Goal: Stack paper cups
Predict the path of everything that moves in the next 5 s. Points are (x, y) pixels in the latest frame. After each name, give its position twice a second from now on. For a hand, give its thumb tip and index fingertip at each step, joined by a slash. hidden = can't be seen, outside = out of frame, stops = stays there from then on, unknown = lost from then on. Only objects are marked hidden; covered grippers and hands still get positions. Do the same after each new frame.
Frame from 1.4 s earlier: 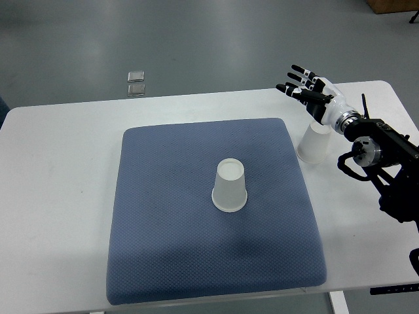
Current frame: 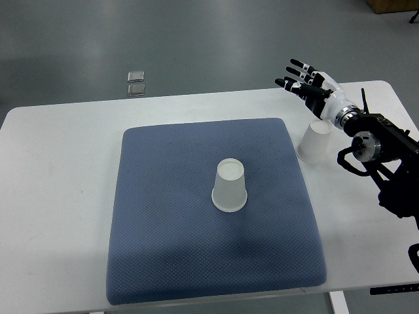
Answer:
white paper cup: (315, 141) (315, 141) (315, 141) (315, 141) (315, 141) (315, 141) (315, 142) (314, 121) (292, 61) (236, 81) (215, 109)
white and black robot hand: (276, 81)/(291, 61) (284, 76)/(300, 54) (308, 85)/(318, 51) (319, 126)/(312, 86) (321, 134)/(310, 99) (323, 141)/(309, 111) (323, 145)/(309, 121) (322, 121)/(309, 100) (305, 58)/(287, 34) (251, 76)/(224, 54) (230, 104)/(200, 84)

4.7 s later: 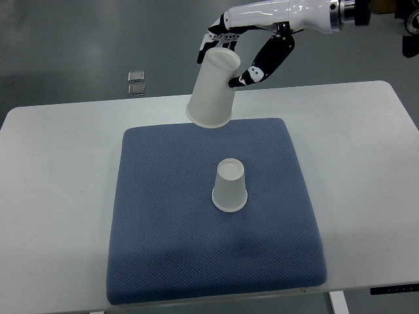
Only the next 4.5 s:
white paper cup: (213, 89) (217, 123) (228, 144) (231, 152) (233, 155) (233, 151) (231, 162) (231, 170) (230, 176) (230, 182)
white and black robot hand: (230, 84)/(199, 62) (230, 118)/(201, 99) (241, 139)/(212, 124) (243, 147)/(215, 132) (244, 150)/(217, 135) (244, 146)/(218, 131) (249, 148)/(215, 129) (262, 124)/(240, 105) (277, 93)/(272, 75) (292, 61)/(304, 45)

